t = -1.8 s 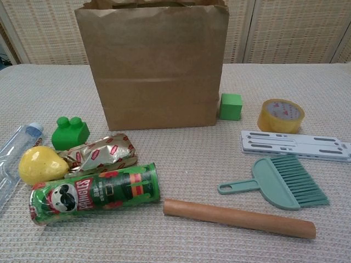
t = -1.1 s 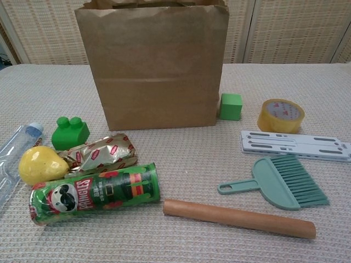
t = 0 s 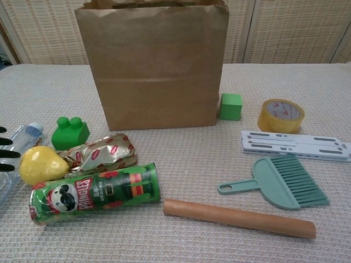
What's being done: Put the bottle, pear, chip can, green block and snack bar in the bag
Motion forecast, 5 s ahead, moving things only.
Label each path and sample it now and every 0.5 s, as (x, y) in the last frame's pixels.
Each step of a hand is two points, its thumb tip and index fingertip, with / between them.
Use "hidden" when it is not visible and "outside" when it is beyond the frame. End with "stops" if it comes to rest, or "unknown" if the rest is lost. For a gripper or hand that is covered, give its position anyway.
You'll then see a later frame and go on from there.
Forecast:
clear plastic bottle: (11, 164) (11, 163) (12, 156) (2, 155) hidden hidden hidden (104, 1) (124, 7) hidden hidden
yellow pear: (42, 165) (43, 158) (38, 164) stops
five-fingered robot hand: (0, 189)/(15, 168) (0, 200)/(17, 178) (0, 200)/(18, 181) (0, 189)/(7, 181) outside outside outside outside (120, 0)/(136, 0) (116, 2)/(134, 0) (0, 38)/(7, 24)

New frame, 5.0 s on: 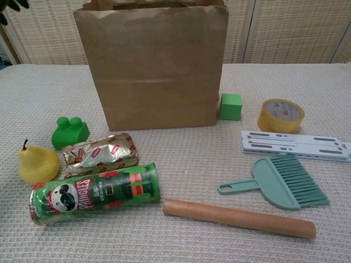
yellow pear: (38, 164) (38, 164) (38, 164) (37, 166) (32, 160) (12, 90) hidden hidden (134, 3) (144, 4) hidden
five-fingered robot hand: (0, 38)/(7, 24) (0, 124)/(24, 86) (14, 169)/(50, 123) (23, 183)/(66, 141) (26, 178)/(61, 150) (11, 105)/(27, 79) outside outside (141, 14)/(154, 0) (133, 8)/(155, 0) (91, 2)/(118, 0)

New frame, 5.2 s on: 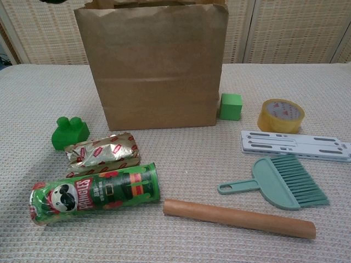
green Pringles can: (95, 193) (95, 193) (95, 193) (95, 193) (95, 193) (95, 193) (95, 188) (48, 125) (8, 55) hidden (125, 0)
five-fingered robot hand: (66, 0)/(93, 0) (0, 58)/(11, 13) (0, 157)/(23, 101) (0, 214)/(48, 153) (38, 218)/(81, 161) (53, 229)/(91, 172) (58, 217)/(88, 171) (13, 158)/(27, 113) outside (41, 1)/(55, 0) (65, 4)/(83, 0)

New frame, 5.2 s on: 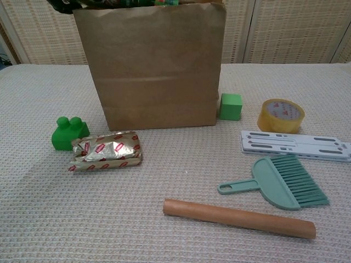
green Pringles can: (125, 0) (138, 5) (138, 10) (140, 10) hidden hidden hidden hidden hidden hidden hidden
five-fingered robot hand: (81, 7)/(101, 0) (91, 4)/(114, 0) (91, 3)/(118, 0) (91, 3)/(119, 0) (87, 5)/(118, 0) outside (0, 118)/(15, 75) (13, 139)/(49, 103) (31, 146)/(62, 113) (56, 150)/(84, 117) (60, 148)/(86, 121)

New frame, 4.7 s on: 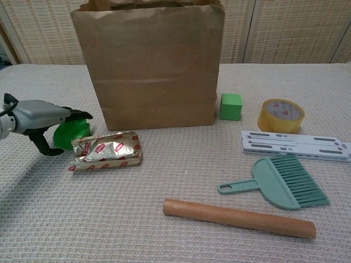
green studded toy block: (72, 134) (64, 135) (10, 73) (32, 18) hidden (137, 1) hidden hidden hidden hidden hidden
five-fingered robot hand: (64, 151)/(92, 117) (58, 146)/(82, 123) (7, 84)/(21, 57) (16, 21)/(36, 14) outside (135, 10)/(150, 0) (128, 7)/(151, 0) outside outside (30, 155)/(70, 107) (80, 170)/(114, 129)

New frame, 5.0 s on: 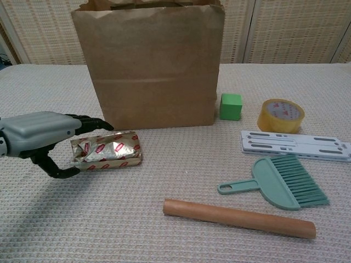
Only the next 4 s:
gold foil snack bar: (106, 151) (106, 151) (93, 148) (6, 80) (21, 6) (113, 2) (143, 5) hidden hidden
five-fingered robot hand: (80, 170)/(114, 129) (99, 172)/(123, 133) (97, 150)/(106, 133) (7, 82)/(14, 65) (22, 5)/(24, 0) (115, 2)/(127, 0) (139, 4)/(154, 0) (120, 3)/(150, 0) (76, 4)/(104, 0)

